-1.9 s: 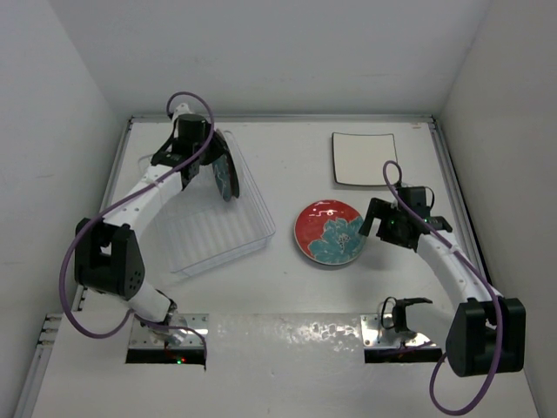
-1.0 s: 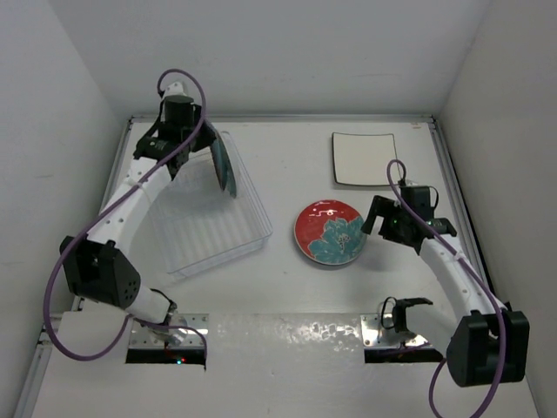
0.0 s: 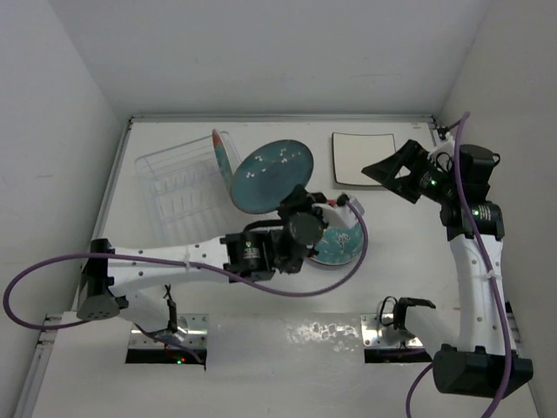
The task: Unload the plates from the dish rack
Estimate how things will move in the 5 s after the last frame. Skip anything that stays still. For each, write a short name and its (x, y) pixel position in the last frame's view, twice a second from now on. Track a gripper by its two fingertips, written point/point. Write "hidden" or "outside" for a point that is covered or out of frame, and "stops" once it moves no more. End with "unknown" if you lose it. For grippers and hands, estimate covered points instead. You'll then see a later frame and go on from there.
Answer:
dark teal round plate: (272, 176) (307, 209) (317, 217) (331, 221) (334, 228) (335, 231) (334, 236) (332, 235) stops
robot's left gripper: (299, 184)/(299, 184) (330, 230)/(330, 230) (340, 244)/(340, 244) (331, 241)/(336, 258) (316, 243)/(328, 267) (302, 223)/(329, 246) (228, 151)/(263, 146) (225, 156)/(258, 151) (226, 159)/(258, 155) (208, 155)/(234, 140) (222, 148)/(228, 144)
robot's right gripper: (365, 168)/(382, 181) (355, 178)/(365, 192) (347, 210)/(347, 210) (360, 216)/(360, 216) (365, 222)/(365, 222) (362, 230)/(362, 230) (358, 238)/(364, 242) (350, 230)/(366, 237) (342, 214)/(365, 224) (361, 200)/(390, 209) (359, 204)/(389, 209)

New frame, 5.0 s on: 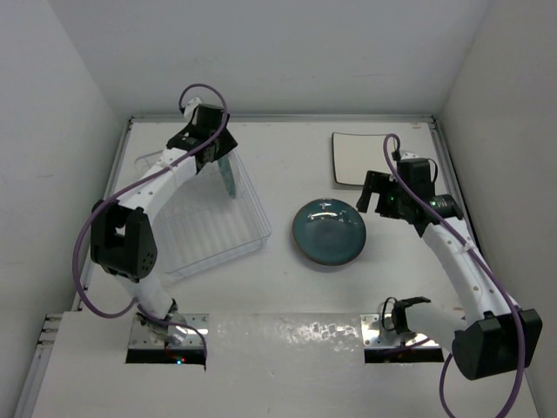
red plate with teal flower: (224, 163) (222, 162) (223, 130) (288, 184) (307, 204) (313, 207) (336, 207) (336, 227) (332, 231) stops
robot's left gripper: (221, 148)/(229, 142) (222, 146)/(222, 145) (224, 99)/(225, 99) (318, 208)/(319, 208) (318, 229)/(318, 229) (320, 230)/(322, 236) (304, 222)/(315, 249) (281, 214)/(306, 238) (201, 164)/(239, 162) (197, 196)/(232, 198) (184, 196)/(219, 192)
robot's right gripper: (359, 203)/(389, 209) (359, 208)/(389, 212) (362, 191)/(393, 198) (384, 144)/(412, 156) (344, 193)/(364, 200) (342, 199)/(342, 199) (365, 203)/(365, 203) (363, 224)/(363, 224) (359, 240)/(364, 242) (351, 230)/(363, 236) (349, 216)/(375, 225)

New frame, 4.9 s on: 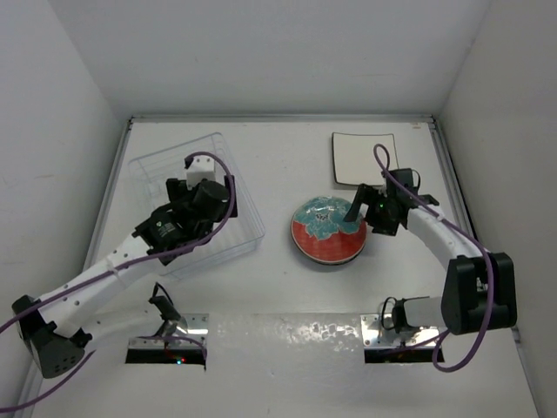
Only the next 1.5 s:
robot's left gripper: (188, 196)/(223, 194) (137, 191)/(169, 174) (124, 208)/(156, 190) (129, 206)/(161, 190)
robot's right gripper: (346, 219)/(371, 229) (385, 198)/(419, 202) (403, 213)/(441, 217) (396, 218)/(433, 220)

